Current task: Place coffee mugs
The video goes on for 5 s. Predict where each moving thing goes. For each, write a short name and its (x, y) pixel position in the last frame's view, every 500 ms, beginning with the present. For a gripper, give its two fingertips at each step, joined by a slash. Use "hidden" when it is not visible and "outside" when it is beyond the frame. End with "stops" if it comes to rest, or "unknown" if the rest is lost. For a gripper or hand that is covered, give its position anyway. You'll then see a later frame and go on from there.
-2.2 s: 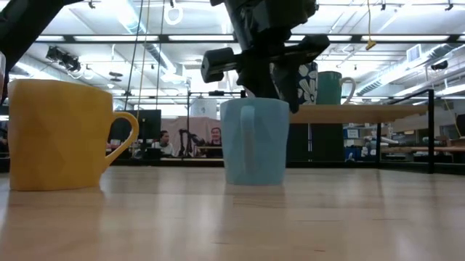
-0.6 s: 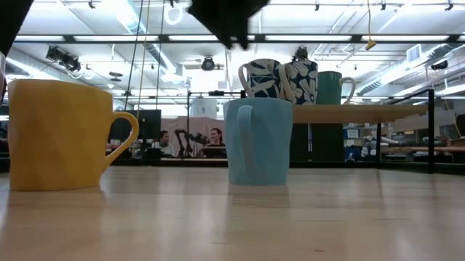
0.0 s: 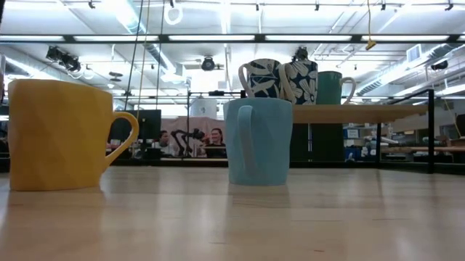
light blue mug: (258, 141) (258, 141) (258, 141) (258, 141) (258, 141) (261, 142) (264, 142) (273, 125) (291, 83) (320, 45) (351, 43)
robot's left gripper: outside outside (150, 17)/(139, 3) (149, 19)/(139, 4) (151, 17)/(140, 3) stops
robot's right gripper: outside outside (287, 7)/(271, 25) (300, 79)/(278, 84) (299, 105)/(278, 106) (298, 119)/(282, 119) (289, 118)/(284, 118) (303, 111)/(300, 111) (315, 55)/(311, 56) (335, 9)/(332, 11) (373, 24)/(371, 26)

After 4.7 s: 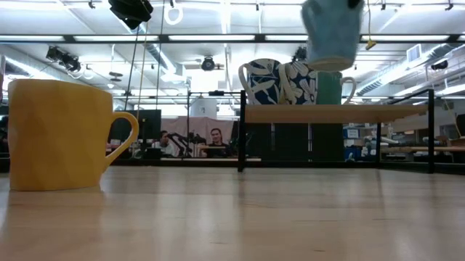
light blue mug: (332, 30) (355, 50) (346, 63) (341, 71) (341, 81) (341, 86) stops
robot's right gripper: (351, 8)/(348, 9) (370, 31)/(368, 32) (361, 49)/(359, 49) (355, 55)/(353, 56) (355, 70)/(353, 70) (349, 72)/(347, 72) (349, 72)/(347, 72) (348, 71)/(344, 72) (342, 70)/(336, 72) stops

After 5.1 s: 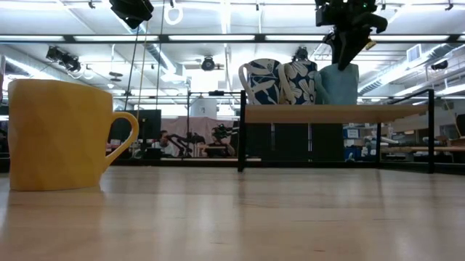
robot's left gripper: (152, 15)/(142, 1) (152, 15)/(142, 0) (152, 15)/(142, 0) (132, 20)/(124, 0) outside outside (64, 2)/outside (29, 48)/outside (18, 86)/outside (1, 71)/outside outside
robot's right gripper: (340, 70)/(334, 71) (346, 57)/(340, 58) (345, 13)/(342, 23) outside outside outside outside outside outside outside outside

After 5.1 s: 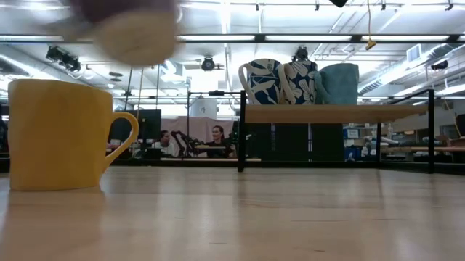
purple and white mug: (124, 16) (296, 1) (263, 63) (231, 118) (225, 141) (229, 143) stops
robot's left gripper: outside outside (265, 73)/(266, 72) (212, 110)/(213, 109) (208, 127)/(209, 127) (211, 127)/(216, 126) (210, 123)/(219, 120) (198, 83)/(204, 79) (174, 52)/(174, 46) stops
robot's right gripper: outside outside outside outside outside outside outside outside outside/(274, 14) (253, 65)/(261, 73) (247, 85)/(257, 90)

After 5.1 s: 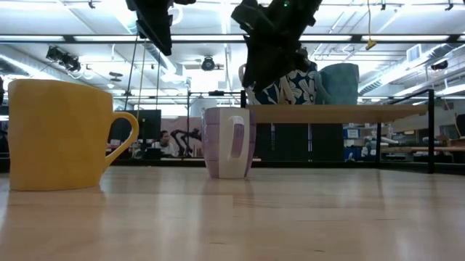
purple and white mug: (229, 143) (229, 143) (229, 143) (230, 143) (235, 141) (262, 141) (318, 93) (352, 112) (376, 134) (381, 136) (385, 142)
robot's left gripper: (171, 53)/(171, 47) (157, 53)/(156, 47) (86, 51)/(81, 47) (71, 43)/(63, 38) (68, 41)/(59, 35) (71, 41)/(63, 34) (72, 40)/(64, 34) stops
robot's right gripper: (247, 88)/(257, 93) (246, 102)/(257, 105) (244, 112)/(254, 114) (246, 120)/(257, 121) (249, 127)/(256, 128) (265, 121)/(267, 121) (316, 83)/(317, 83) (352, 101)/(353, 101) (368, 119)/(368, 119) stops

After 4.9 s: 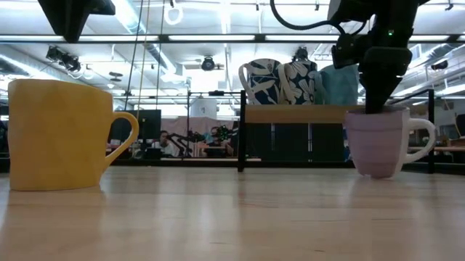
robot's right gripper: (369, 119)/(368, 119) (368, 119)/(368, 119) (368, 119)/(367, 119) (366, 107)/(366, 109) (356, 75)/(357, 85) (352, 94)/(355, 100) (362, 104)/(366, 107) (361, 125)/(366, 124) (363, 135)/(365, 133) (352, 135)/(359, 134) (353, 135)/(357, 135)

